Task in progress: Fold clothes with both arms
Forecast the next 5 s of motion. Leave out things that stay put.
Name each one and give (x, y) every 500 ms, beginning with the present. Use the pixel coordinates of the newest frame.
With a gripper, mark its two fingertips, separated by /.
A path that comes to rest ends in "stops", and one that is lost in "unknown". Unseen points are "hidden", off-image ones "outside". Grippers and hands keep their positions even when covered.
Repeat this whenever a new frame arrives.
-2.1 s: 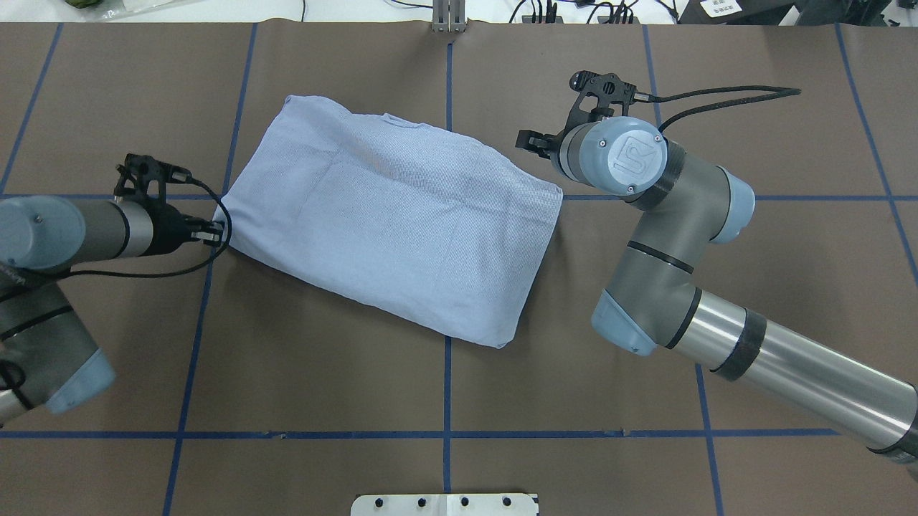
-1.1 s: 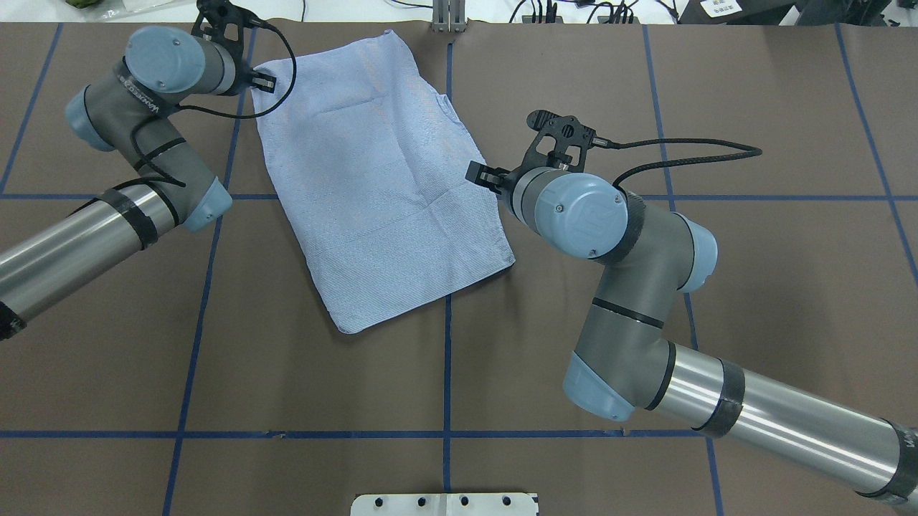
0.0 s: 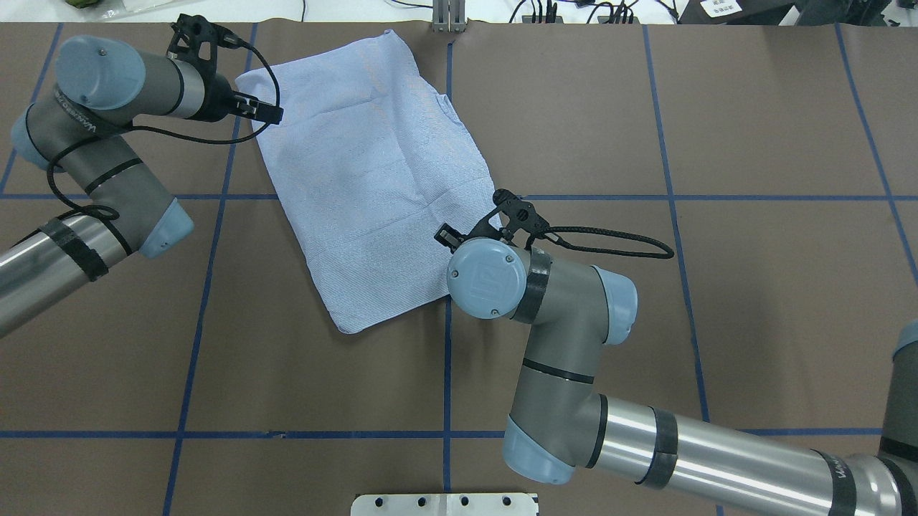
robot's left gripper: (240, 98)/(284, 114) (238, 101)/(282, 116) (238, 102)/(281, 117) (238, 102)/(281, 117) (238, 101)/(281, 117) (248, 113)/(292, 124) (257, 223)/(300, 221) (289, 293)/(323, 277) (317, 313)/(345, 299) (331, 332)/(360, 318) (337, 334)/(361, 322)
robot's right gripper: (459, 241)/(499, 272) (461, 248)/(497, 277) (459, 250)/(490, 274) (456, 251)/(482, 271) (466, 260)/(467, 261) stops

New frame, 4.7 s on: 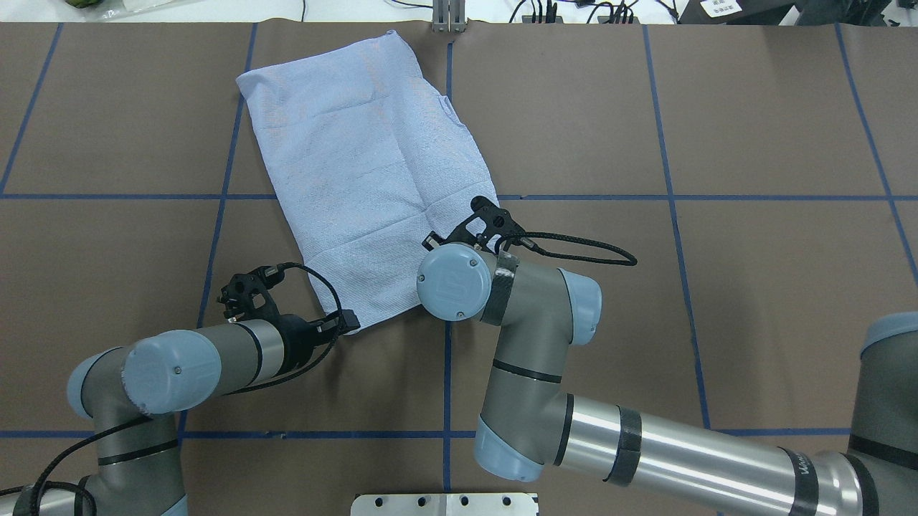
light blue striped shirt: (376, 181) (379, 182) (382, 183) (407, 210) (447, 269) (462, 302) (462, 291) (460, 270) (460, 266) (457, 254) (452, 234)
robot's left gripper: (332, 334)/(360, 321) (344, 331)/(360, 323) (353, 322)/(354, 322) (390, 315)/(391, 315) (411, 353)/(411, 353) (385, 395)/(385, 394) (389, 353)/(389, 353) (386, 276)/(386, 276) (379, 229)/(380, 229) (386, 207)/(387, 207) (376, 178)/(377, 178)
robot's right gripper: (463, 260)/(464, 261) (462, 260)/(464, 261) (466, 261)/(467, 262) (504, 300)/(505, 301) (526, 387)/(528, 388) (533, 424)/(535, 425) (527, 356)/(529, 358) (513, 271)/(514, 272) (498, 219)/(500, 220) (480, 199)/(482, 200) (487, 189)/(488, 190)

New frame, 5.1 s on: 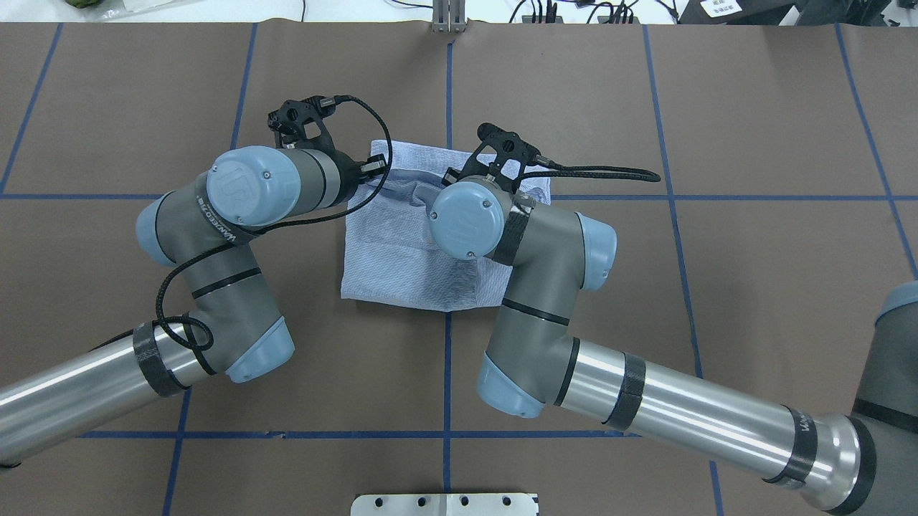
robot's left gripper: (373, 173)/(373, 173) (365, 166)/(369, 165) (307, 145)/(347, 146) (283, 138)/(332, 144) (282, 138)/(331, 144) (281, 139)/(330, 144) (279, 141)/(328, 146) (279, 141)/(328, 146) (274, 143)/(324, 148) (238, 158)/(287, 168) (89, 146)/(137, 173)
robot's right gripper: (488, 188)/(490, 189) (482, 168)/(509, 179) (449, 167)/(500, 185) (458, 229)/(512, 244) (478, 269)/(534, 282) (484, 271)/(537, 281) (503, 270)/(555, 278) (490, 264)/(542, 273) (488, 239)/(543, 251) (546, 201)/(606, 212) (667, 173)/(733, 176)

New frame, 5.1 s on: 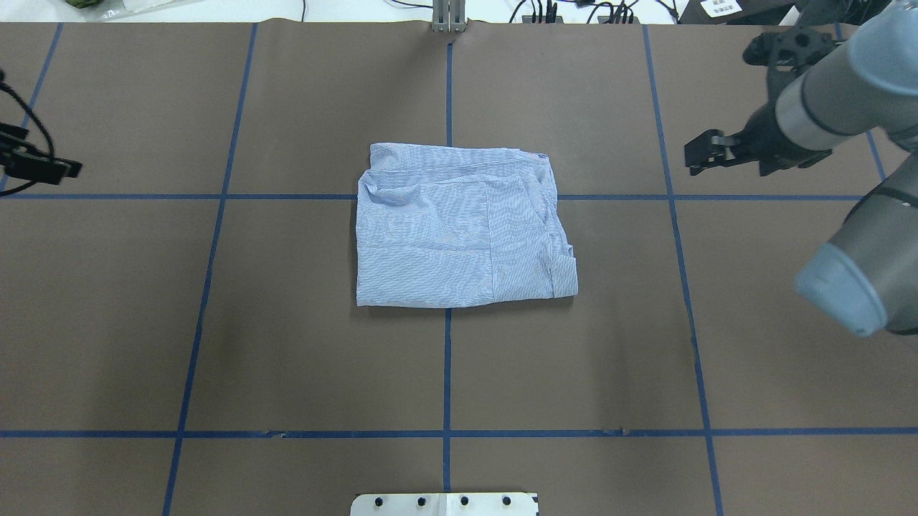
robot's left gripper: (41, 139)/(89, 170) outside outside outside outside outside outside outside outside stops
robot's right gripper: (704, 168)/(771, 167) outside outside outside outside outside outside outside stops

